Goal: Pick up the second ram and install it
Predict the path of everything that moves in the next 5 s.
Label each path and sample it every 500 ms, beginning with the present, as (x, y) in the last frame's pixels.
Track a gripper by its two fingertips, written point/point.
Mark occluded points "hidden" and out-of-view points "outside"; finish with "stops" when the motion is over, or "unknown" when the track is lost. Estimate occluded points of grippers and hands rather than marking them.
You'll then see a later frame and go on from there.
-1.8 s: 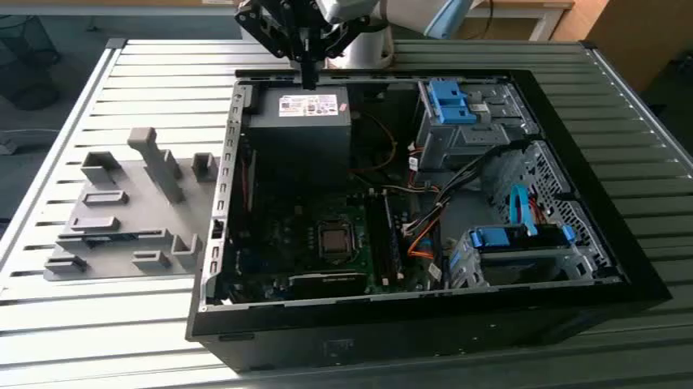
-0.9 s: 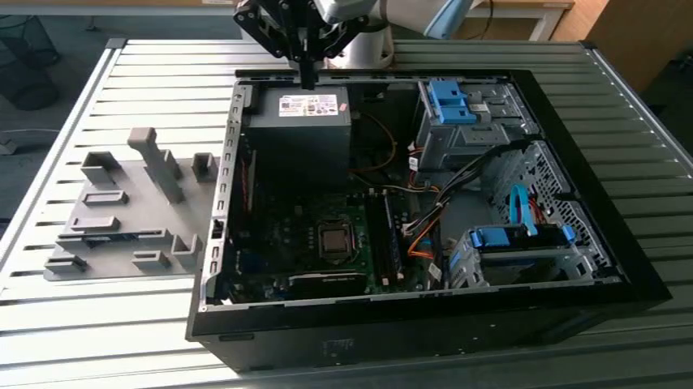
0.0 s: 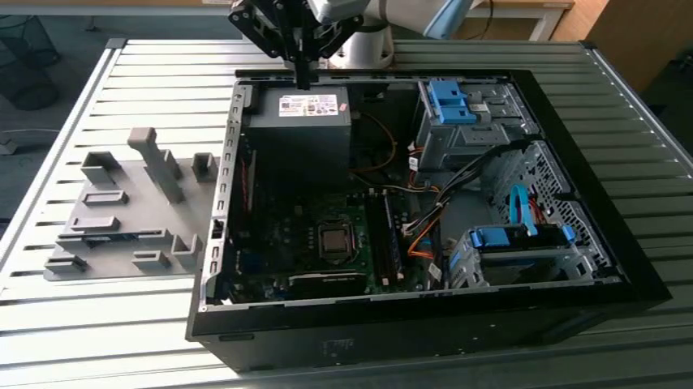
gripper: (304, 91)/(303, 91) (297, 92)/(297, 92) (294, 92)/(293, 92) (290, 92)/(289, 92) (287, 92)/(286, 92) (284, 92)/(283, 92) (282, 92)/(281, 92) (279, 92)/(278, 92) (275, 93)/(274, 93) (271, 93)/(270, 93) (266, 93)/(265, 93)

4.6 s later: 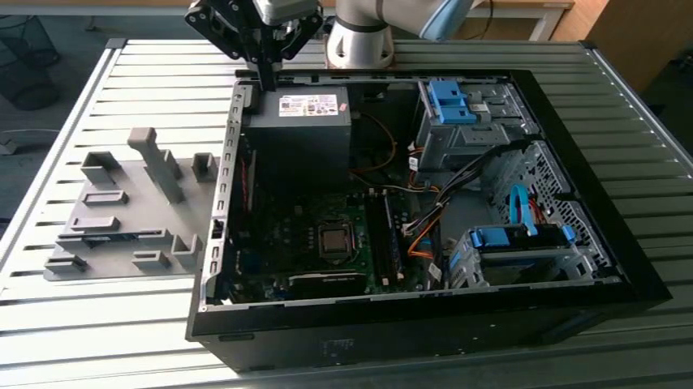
gripper: (270, 93)/(269, 93) (265, 93)/(264, 93) (257, 94)/(257, 94) (251, 97)/(250, 97) (245, 101)/(245, 101) (238, 103)/(237, 103) (233, 104)/(232, 104) (232, 104)/(232, 104) (232, 104)/(231, 104) (228, 104)/(227, 104) (222, 104)/(222, 104)

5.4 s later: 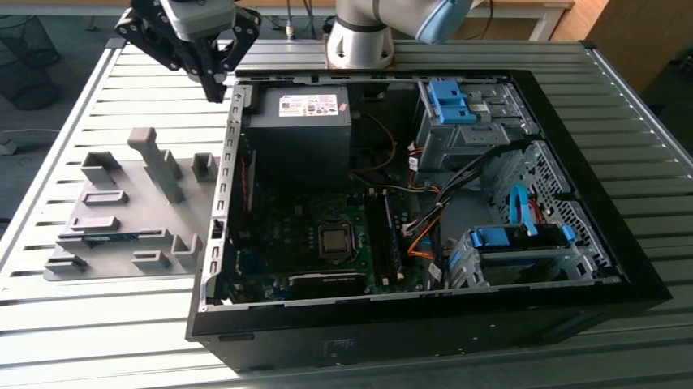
gripper: (217, 104)/(217, 104) (211, 105)/(210, 105) (206, 109)/(205, 109) (200, 114)/(200, 114) (195, 119)/(195, 119) (189, 122)/(188, 122) (182, 125)/(181, 125) (175, 126)/(175, 126) (168, 128)/(167, 128) (159, 130)/(158, 130) (152, 131)/(151, 131)

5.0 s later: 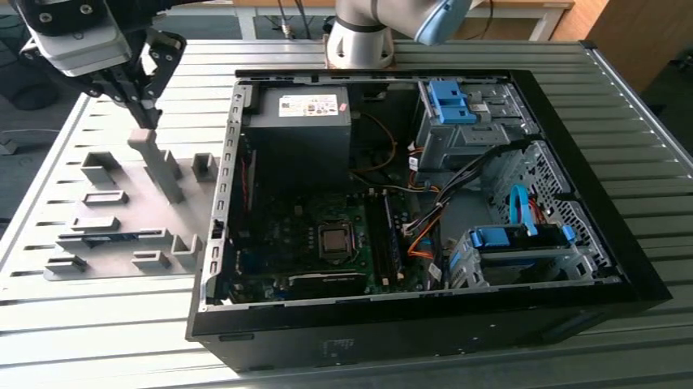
gripper: (152, 131)/(151, 131) (144, 132)/(143, 132) (136, 133)/(135, 133) (129, 134)/(128, 134) (121, 136)/(120, 136) (112, 137)/(111, 137) (101, 138)/(100, 138) (90, 139)/(89, 139) (79, 140)/(78, 140) (67, 141)/(66, 141) (55, 142)/(54, 142)

